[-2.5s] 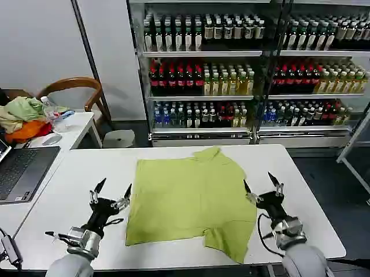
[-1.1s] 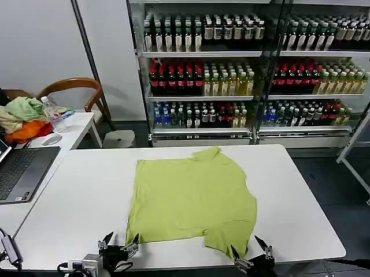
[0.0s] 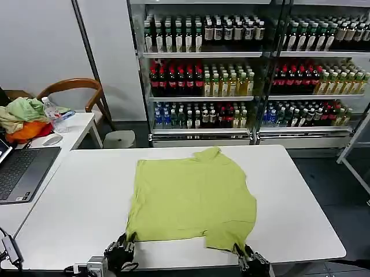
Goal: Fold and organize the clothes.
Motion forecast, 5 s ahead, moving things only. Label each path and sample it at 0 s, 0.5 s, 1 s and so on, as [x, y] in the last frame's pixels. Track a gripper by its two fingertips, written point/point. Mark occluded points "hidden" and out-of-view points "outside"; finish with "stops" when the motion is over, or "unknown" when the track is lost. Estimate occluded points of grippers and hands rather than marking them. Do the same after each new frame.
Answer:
lime green T-shirt: [194, 200] [194, 200] [193, 203] [190, 209] [189, 205] [188, 198] [187, 193] stops
robot's left gripper: [131, 235]/[132, 235] [133, 231]/[134, 231] [128, 232]/[129, 232] [121, 241]/[123, 241] [121, 231]/[123, 231] [125, 212]/[126, 212] [128, 203]/[130, 203] [123, 200]/[141, 203] [118, 198]/[136, 200] [117, 203]/[136, 205] [124, 209]/[125, 209]
robot's right gripper: [239, 248]/[239, 248] [239, 240]/[239, 240] [239, 245]/[239, 245] [240, 247]/[240, 247] [241, 229]/[241, 229] [236, 208]/[236, 208] [234, 199]/[234, 199] [226, 201]/[238, 197] [230, 200]/[248, 196] [238, 209]/[257, 204] [246, 215]/[246, 215]

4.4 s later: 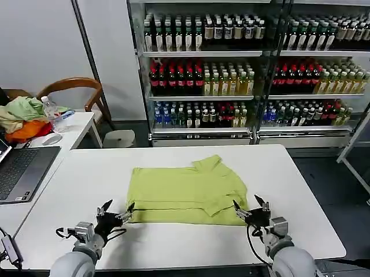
lime green T-shirt: [187, 193] [187, 193] [187, 193] [188, 195] [186, 206] [184, 215] stops
robot's left gripper: [115, 200]/[134, 202] [124, 208]/[125, 208] [126, 211]/[127, 211] [130, 215]/[131, 215] [123, 224]/[124, 224] [119, 235]/[120, 235] [107, 233]/[128, 236] [107, 220]/[129, 224] [110, 200]/[130, 203] [110, 189]/[127, 191] [111, 184]/[128, 186]
robot's right gripper: [237, 205]/[256, 201] [247, 214]/[247, 214] [246, 217]/[246, 217] [244, 221]/[244, 221] [248, 231]/[248, 231] [249, 238]/[249, 238] [239, 243]/[260, 236] [241, 217]/[261, 211] [224, 186]/[242, 181] [212, 173]/[228, 170] [205, 172]/[221, 170]

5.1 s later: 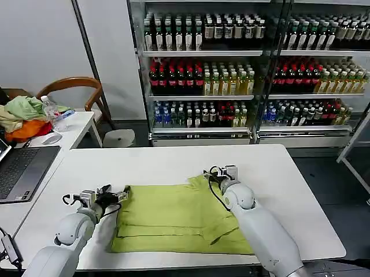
lime green T-shirt: [183, 216] [182, 215] [182, 215] [183, 215] [183, 219] [183, 222] [184, 225] stops
robot's left gripper: [115, 184]/[126, 185] [124, 187]/[125, 187] [128, 188]/[129, 188] [126, 186]/[127, 186] [128, 192]/[128, 192] [127, 199]/[128, 199] [123, 203]/[124, 203] [120, 204]/[120, 204] [112, 203]/[131, 207] [112, 203]/[131, 207] [116, 208]/[135, 208]
robot's right gripper: [212, 171]/[213, 171] [211, 175]/[211, 175] [210, 176]/[210, 176] [215, 172]/[215, 172] [222, 180]/[222, 180] [227, 191]/[227, 191] [230, 195]/[230, 195] [231, 197]/[231, 197] [231, 202]/[231, 202] [225, 214]/[244, 209] [242, 206]/[263, 203]

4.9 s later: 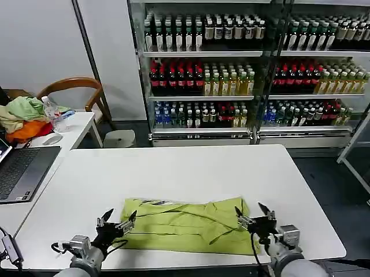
lime green T-shirt: [186, 226] [186, 226] [187, 226] [187, 226] [161, 223] [121, 218] [129, 216] [142, 216] [145, 217] stops
robot's left gripper: [115, 208]/[135, 209] [118, 213]/[137, 210] [128, 215]/[129, 215] [133, 214]/[134, 214] [113, 209]/[114, 209] [60, 201]/[60, 201] [93, 188]/[94, 188] [142, 193]/[143, 194] [152, 199]/[171, 201] [161, 195]/[180, 196] [116, 192]/[136, 191]
robot's right gripper: [238, 207]/[259, 204] [248, 204]/[269, 202] [248, 205]/[270, 202] [248, 207]/[269, 204] [246, 205]/[268, 202] [245, 200]/[267, 197] [252, 197]/[274, 194] [258, 198]/[281, 196] [259, 198]/[282, 196] [258, 198]/[280, 195] [255, 195]/[277, 192]

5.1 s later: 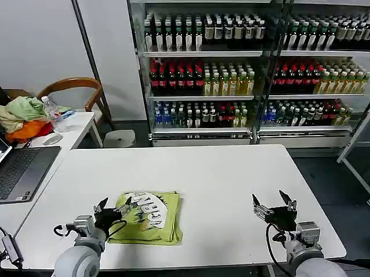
lime green T-shirt: [145, 218] [145, 218] [147, 218] [149, 218] [120, 217] [62, 209] [108, 218] [161, 220] [175, 221] stops
robot's left gripper: [112, 195]/[132, 194] [109, 207]/[128, 205] [123, 211]/[123, 211] [127, 209]/[128, 209] [103, 200]/[104, 200] [42, 177]/[43, 177] [131, 202]/[132, 202] [175, 197]/[196, 205] [193, 190]/[215, 199] [136, 172]/[157, 178] [100, 173]/[123, 176]
robot's right gripper: [255, 195]/[277, 192] [253, 196]/[275, 193] [253, 195]/[275, 192] [251, 194]/[273, 191] [251, 193]/[273, 190] [248, 193]/[270, 190] [253, 194]/[276, 191] [257, 193]/[280, 190] [257, 189]/[279, 186] [240, 190]/[260, 186] [204, 208]/[222, 202]

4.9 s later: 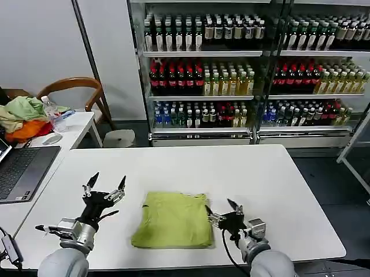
lime green T-shirt: [175, 221] [175, 221] [175, 221] [179, 215] [187, 204] [195, 194] [197, 191] stops
robot's left gripper: [104, 173]/[126, 175] [94, 175]/[117, 177] [90, 179]/[113, 180] [92, 180]/[115, 181] [95, 181]/[118, 183] [96, 183]/[119, 184] [98, 182]/[121, 184] [99, 182]/[121, 184] [99, 182]/[122, 184] [103, 178]/[125, 181] [104, 169]/[126, 173]
robot's right gripper: [208, 205]/[227, 199] [200, 205]/[217, 201] [201, 198]/[201, 198] [197, 200]/[197, 200] [203, 183]/[203, 183] [212, 174]/[212, 174] [214, 170]/[214, 170] [206, 171]/[222, 169] [216, 163]/[233, 161] [235, 151]/[253, 147] [252, 148]/[272, 144]

